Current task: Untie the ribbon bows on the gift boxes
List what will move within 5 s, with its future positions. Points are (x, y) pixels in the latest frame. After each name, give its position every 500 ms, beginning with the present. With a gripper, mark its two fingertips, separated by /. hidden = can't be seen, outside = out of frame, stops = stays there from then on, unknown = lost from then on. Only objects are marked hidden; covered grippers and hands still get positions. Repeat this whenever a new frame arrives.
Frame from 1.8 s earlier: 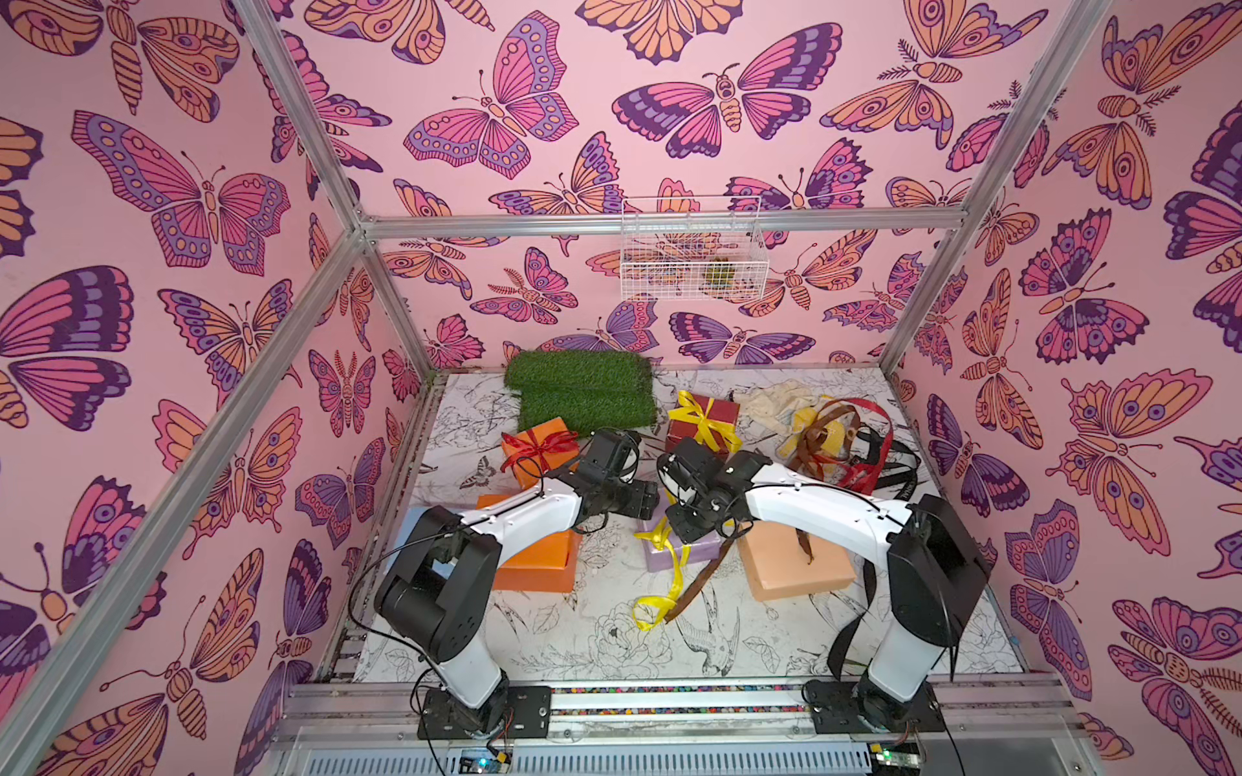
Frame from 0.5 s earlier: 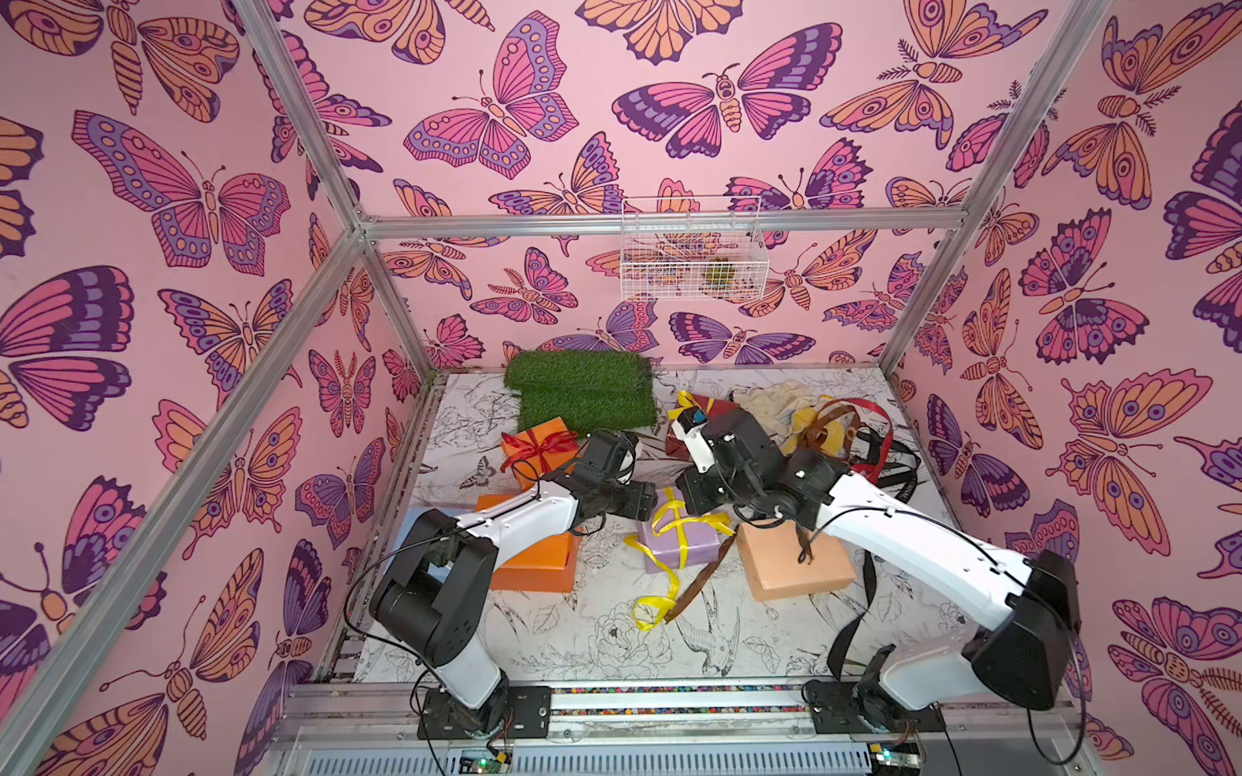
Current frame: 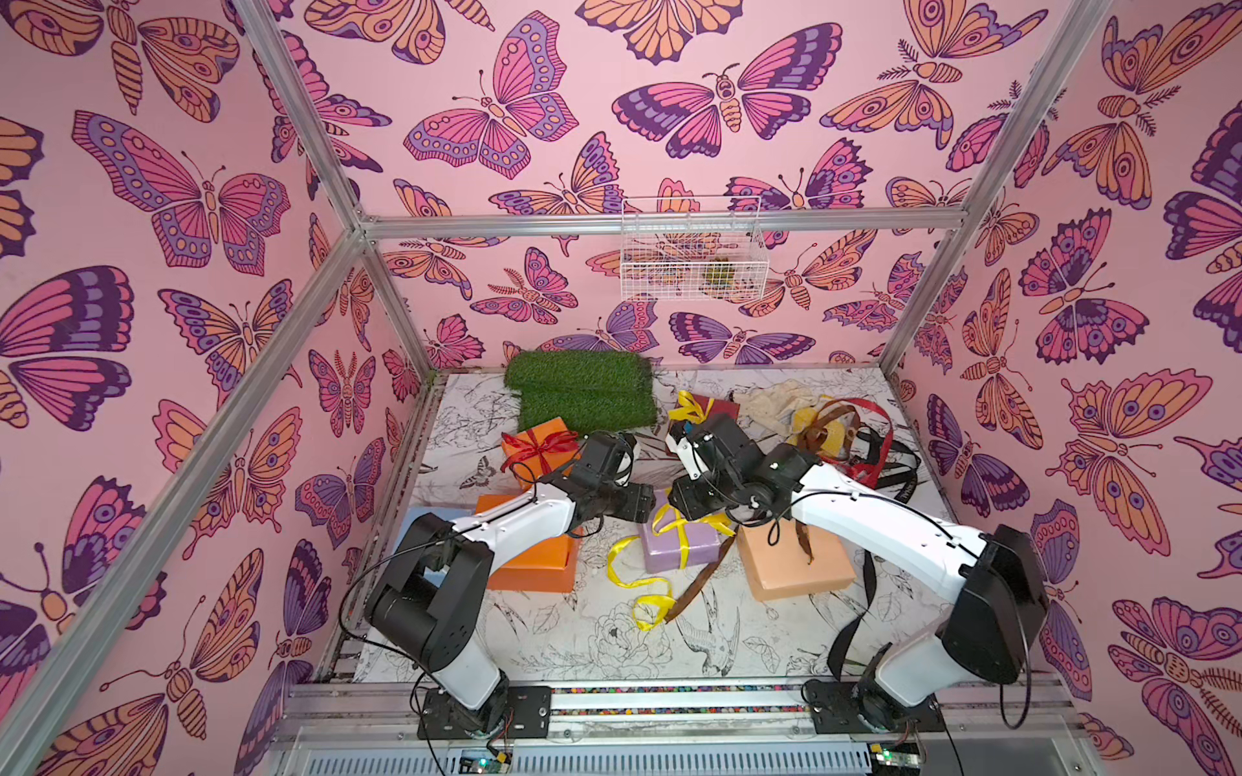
yellow ribbon: (666, 553) (662, 559) (662, 559) (662, 559) (662, 559) (662, 559) (662, 559) (663, 556) (666, 551) (680, 543) (696, 520)
robot's right gripper: (666, 498)/(678, 493) (669, 522)/(680, 517) (667, 518)/(679, 513) (664, 511)/(678, 507) (664, 509)/(677, 505) (665, 508)/(675, 505) (668, 507)/(671, 506) (666, 508)/(666, 508) (674, 490)/(674, 490) (693, 444)/(693, 444) (729, 386)/(730, 386)

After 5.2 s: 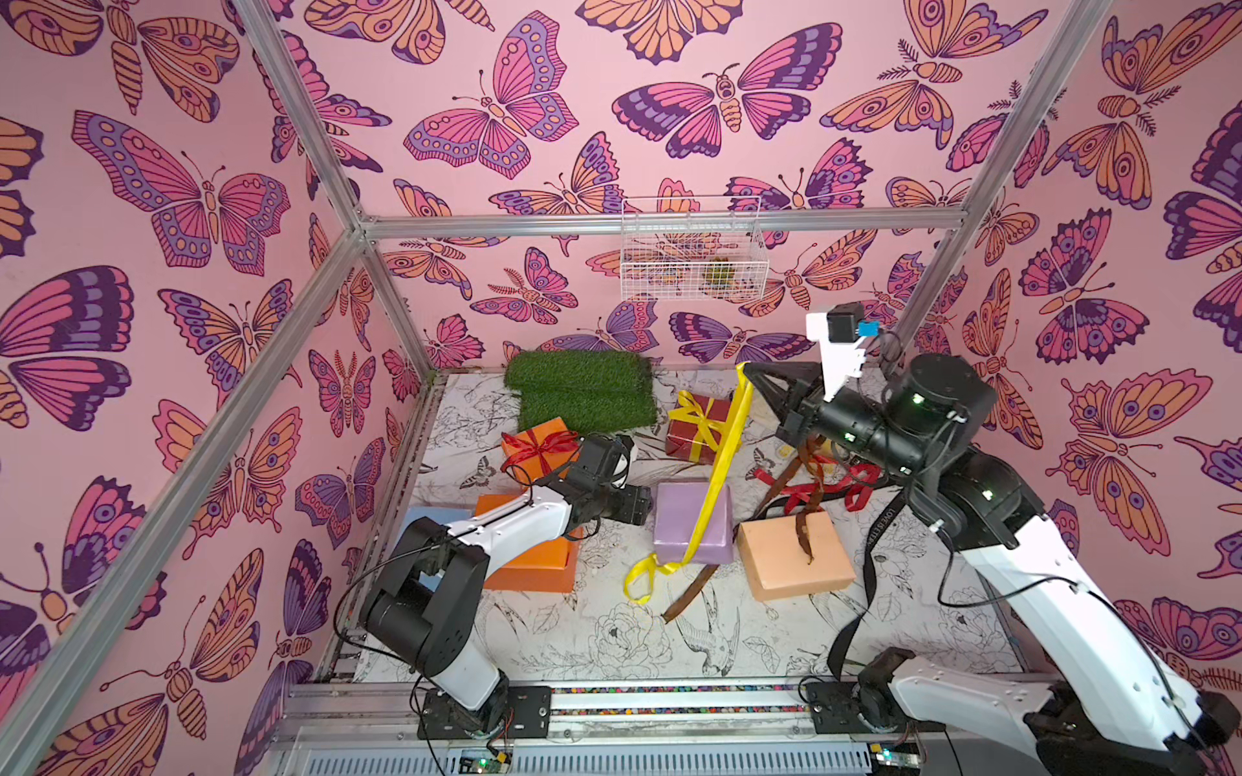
yellow ribbon: (701, 506) (753, 444) (885, 351) (872, 404) (856, 426) (840, 448) (826, 467) stops
robot's left gripper: (619, 498)/(652, 505) (619, 498)/(652, 505) (619, 498)/(652, 504) (618, 497)/(650, 504) (618, 498)/(650, 505) (615, 499)/(649, 506) (614, 499)/(648, 506) (624, 495)/(658, 504) (630, 498)/(663, 508) (645, 504)/(676, 515) (646, 510)/(675, 519)
robot's right gripper: (748, 364)/(748, 364) (846, 284)/(846, 284) (1038, 112)/(1039, 112) (1004, 205)/(1004, 205) (889, 290)/(890, 290) (840, 369)/(840, 369) (827, 388)/(850, 398) (748, 445)/(778, 450) (717, 514)/(741, 518) (714, 532)/(736, 536) (700, 527)/(721, 532)

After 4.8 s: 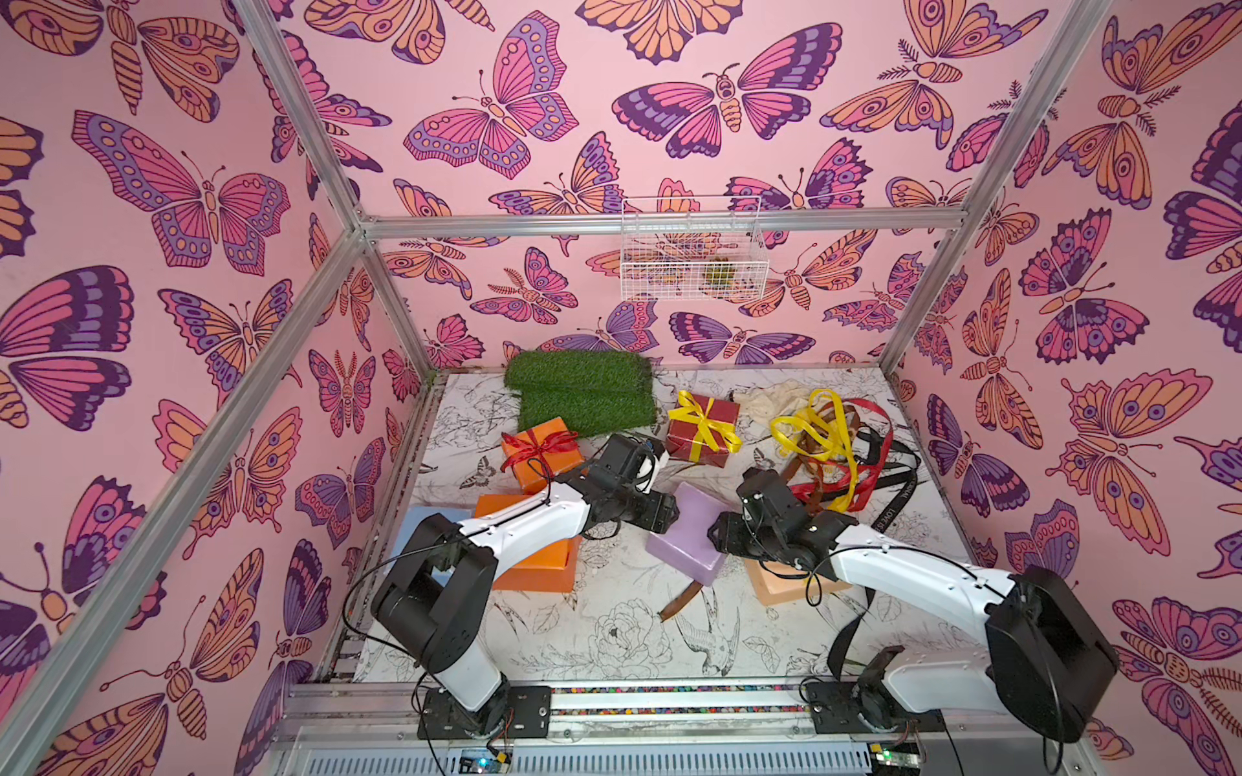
lavender gift box: (693, 532) (668, 520) (637, 510) (615, 502) (607, 501) (605, 501) (605, 502) (605, 502) (605, 502) (602, 524) (605, 544)
dark red gift box: (702, 429) (702, 429) (702, 429) (702, 429) (702, 429) (702, 429) (702, 429) (702, 429) (702, 430) (699, 457) (702, 481)
yellow ribbon: (702, 425) (702, 425) (702, 425) (702, 425) (702, 425) (702, 425) (702, 425) (703, 426) (706, 428) (702, 455) (704, 480)
robot's left gripper: (648, 505)/(678, 516) (633, 513)/(662, 520) (602, 505)/(634, 508) (579, 492)/(616, 494) (567, 486)/(606, 486) (577, 486)/(615, 487) (633, 424)/(666, 426) (664, 405)/(692, 408) (675, 424)/(697, 424) (668, 454)/(689, 452) (670, 490)/(693, 490)
robot's right gripper: (707, 532)/(729, 537) (680, 517)/(701, 521) (647, 501)/(667, 504) (621, 493)/(641, 495) (612, 488)/(632, 489) (622, 480)/(643, 480) (712, 414)/(732, 420) (736, 409)/(754, 417) (721, 412)/(734, 420) (710, 435)/(722, 441) (713, 463)/(728, 469)

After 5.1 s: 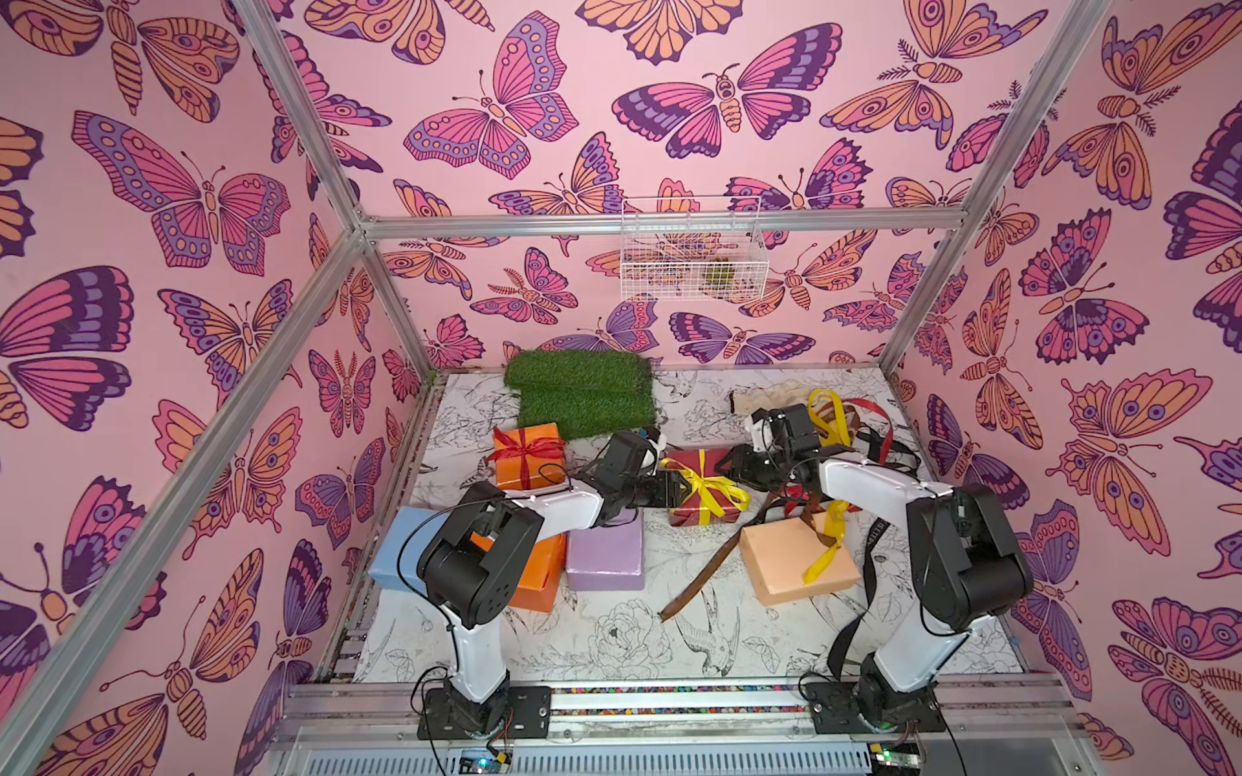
robot's left gripper: (669, 489)/(692, 489) (657, 465)/(688, 469) (649, 434)/(678, 439) (658, 449)/(684, 454) (657, 456)/(683, 462) stops
robot's right gripper: (713, 465)/(728, 471) (707, 462)/(723, 467) (719, 446)/(733, 447) (705, 496)/(717, 496) (695, 500)/(707, 500) (693, 495)/(705, 495) (689, 491)/(700, 491) (692, 493)/(703, 493) (690, 500)/(700, 501) (687, 494)/(692, 495) (686, 486)/(687, 486)

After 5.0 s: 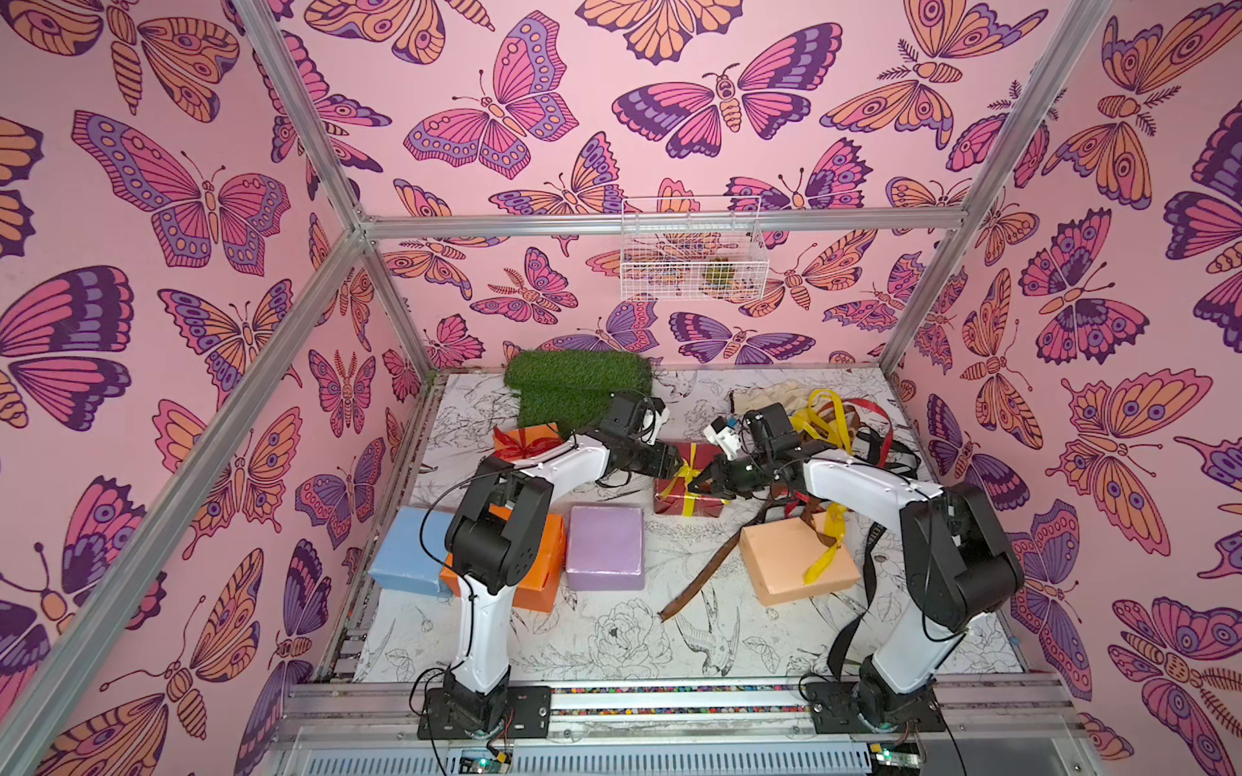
yellow ribbon: (689, 477) (687, 481) (693, 475) (691, 481) (690, 485) (700, 480) (716, 471) (720, 485) (724, 493) stops
robot's right gripper: (686, 486)/(687, 486) (691, 449)/(691, 449) (699, 430)/(699, 430) (699, 448)/(699, 448) (700, 461)/(700, 461) (742, 424)/(742, 424) (773, 419)/(773, 419) (774, 439)/(792, 442) (706, 465)/(715, 464) (687, 463)/(698, 462) (684, 480)/(693, 478)

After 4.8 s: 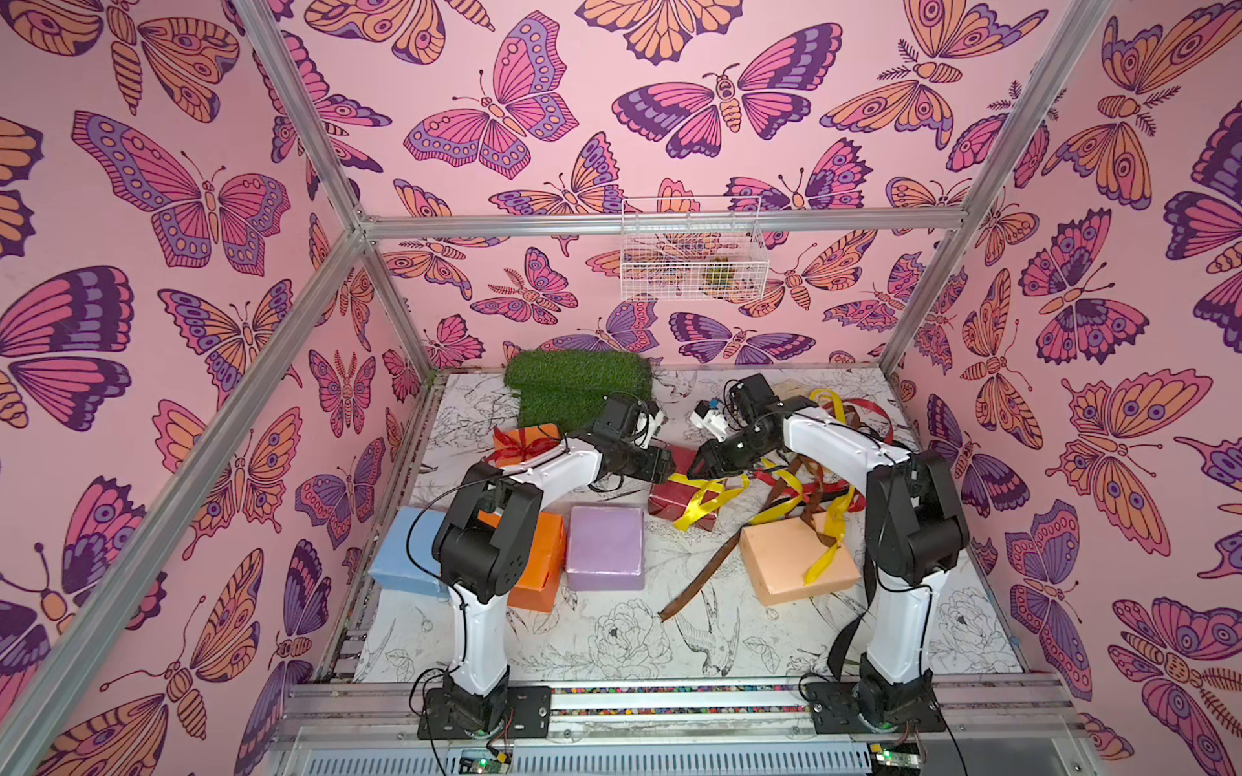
yellow ribbon: (726, 493) (726, 496) (727, 498) (726, 504) (722, 512) (717, 512) (713, 510) (706, 504) (701, 489) (702, 450) (746, 382)
robot's right gripper: (684, 473)/(695, 472) (684, 486)/(692, 484) (685, 489)/(691, 486) (687, 489)/(689, 487) (689, 488)/(689, 488) (686, 468)/(686, 468) (687, 451)/(687, 451) (687, 432)/(687, 432) (693, 401)/(693, 401) (706, 364)/(706, 364) (796, 276)/(796, 276)

